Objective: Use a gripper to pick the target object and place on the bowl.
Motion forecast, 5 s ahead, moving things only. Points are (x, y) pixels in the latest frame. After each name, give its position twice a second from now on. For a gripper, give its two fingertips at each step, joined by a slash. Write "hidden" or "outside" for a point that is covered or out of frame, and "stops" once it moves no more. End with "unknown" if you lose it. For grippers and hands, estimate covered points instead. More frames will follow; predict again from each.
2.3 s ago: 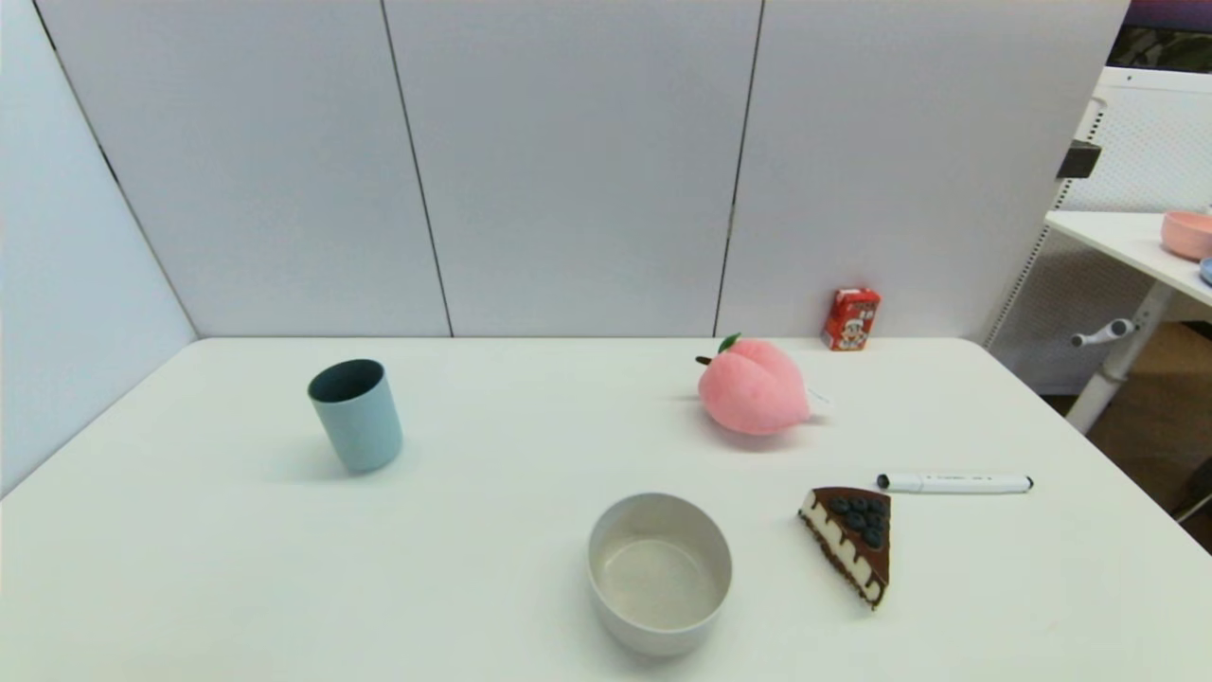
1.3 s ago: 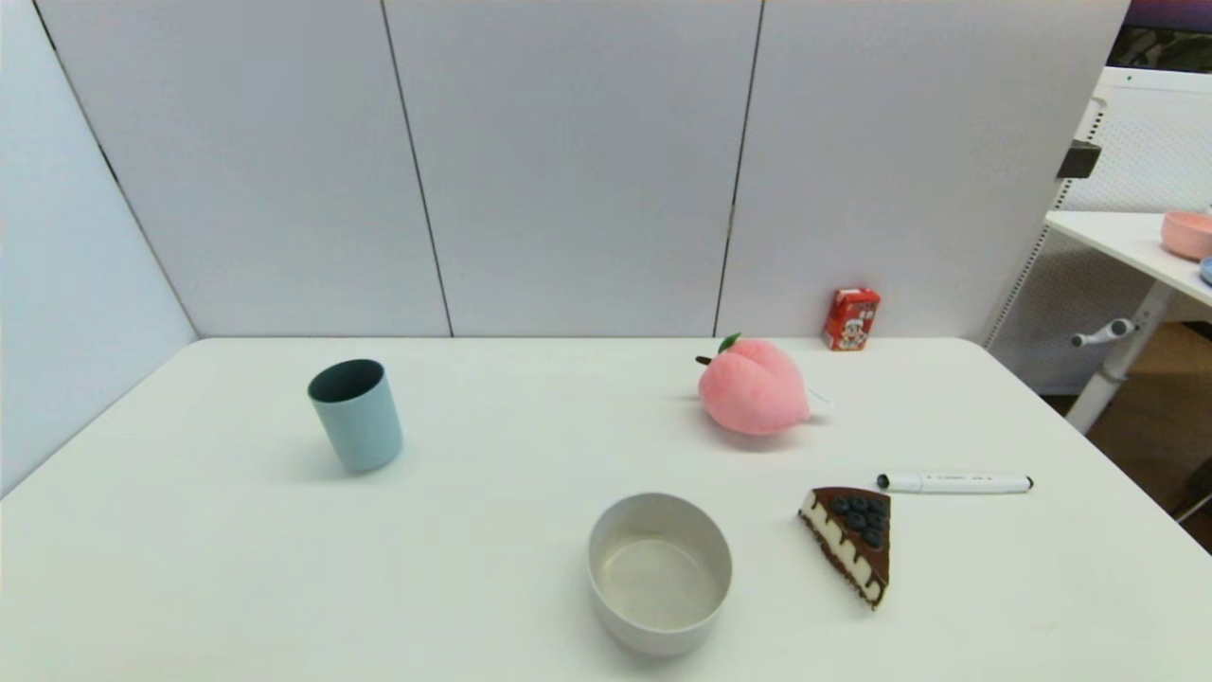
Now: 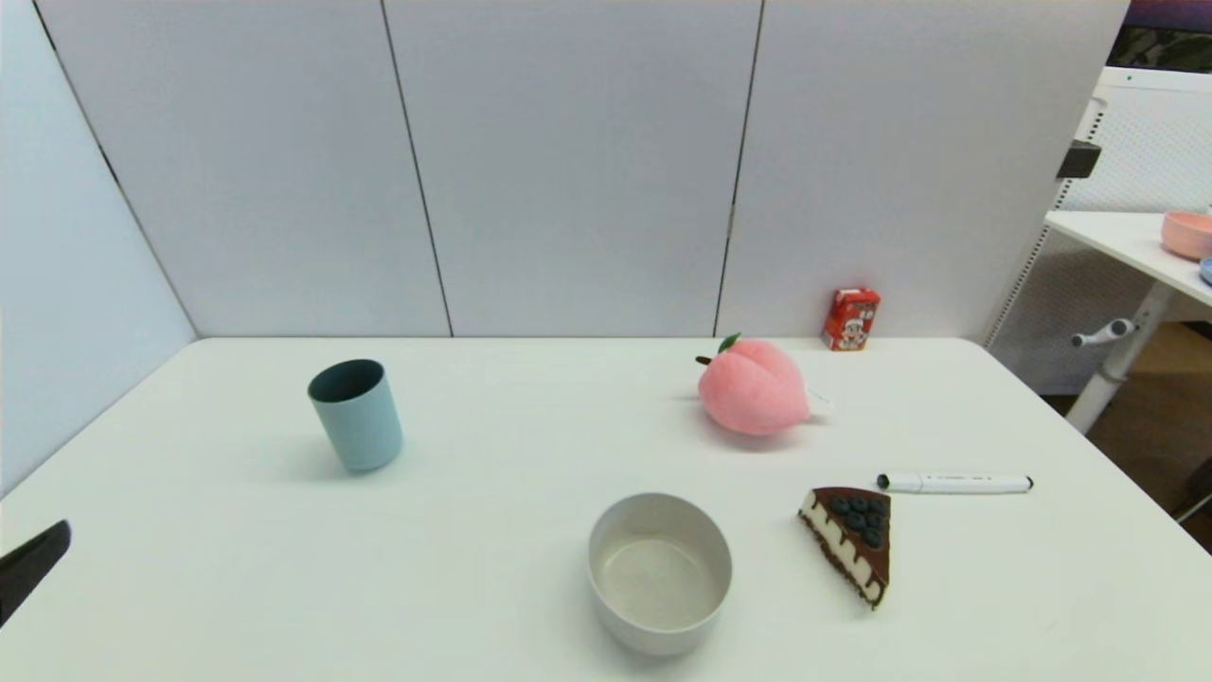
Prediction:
light blue cup: (356, 415) (356, 415) (356, 415) (356, 415) (356, 415) (356, 415) (356, 415) (355, 415) (384, 401) (440, 375) (509, 373)
black gripper: (0, 489)/(66, 523) (117, 400)/(242, 433) (250, 466)/(347, 486) (306, 425)/(393, 436) (319, 404)/(403, 412) (328, 390)/(411, 398) (330, 389)/(412, 398) (332, 392)/(403, 402) (362, 381)/(428, 391) (416, 356)/(486, 368) (482, 351)/(559, 371)

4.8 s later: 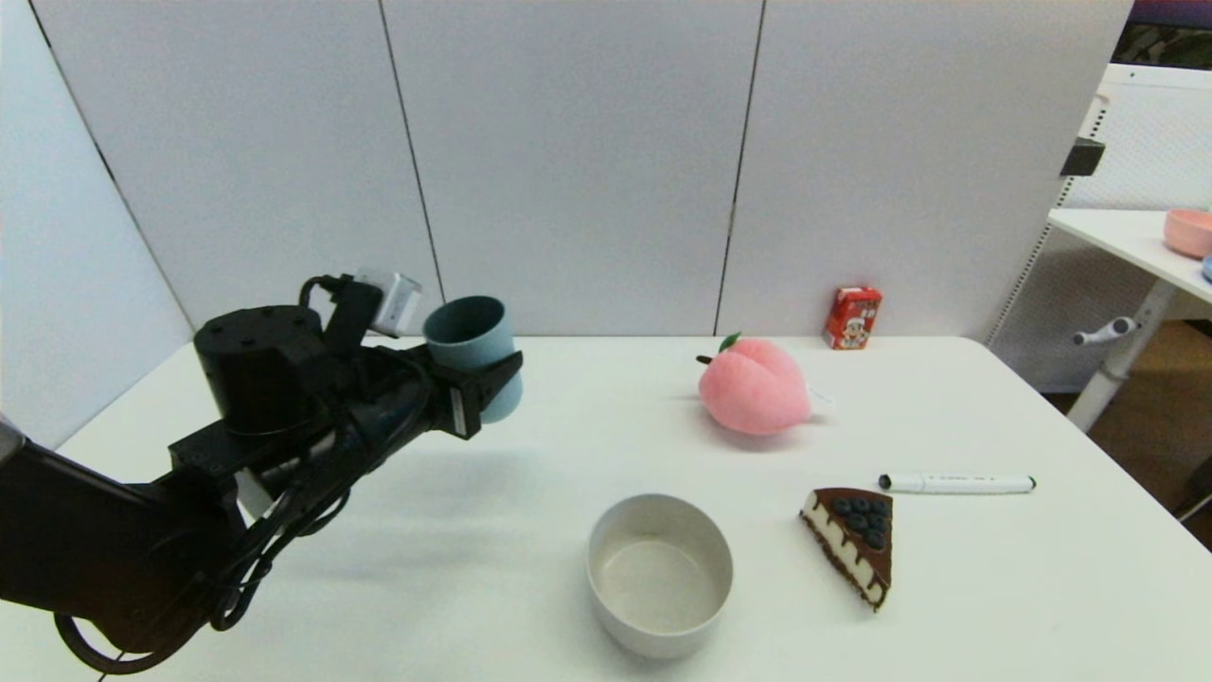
light blue cup: (473, 360) (562, 391) (640, 423) (650, 459) (660, 495) (668, 521) (670, 525) (670, 531) (667, 542) stops
black gripper: (449, 341)/(521, 354) (532, 365)/(616, 396) (605, 391)/(700, 437) (616, 428)/(709, 477) (626, 464)/(718, 517) (635, 490)/(725, 546) (638, 493)/(727, 549) (637, 491)/(729, 549) (631, 482)/(735, 550) (627, 451)/(735, 529) (507, 365)/(612, 431)

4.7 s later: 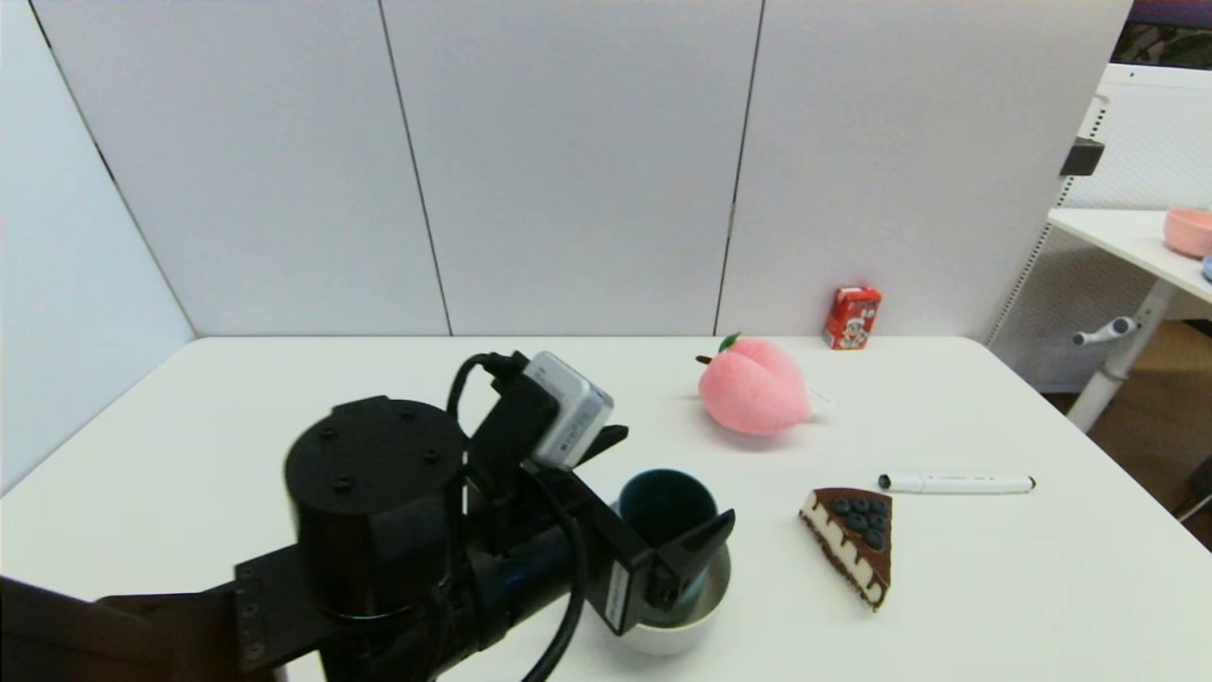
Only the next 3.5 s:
black gripper: (627, 430)/(733, 511) (397, 323)/(503, 377) (114, 414)/(236, 455) (0, 570)/(115, 603) outside outside outside outside

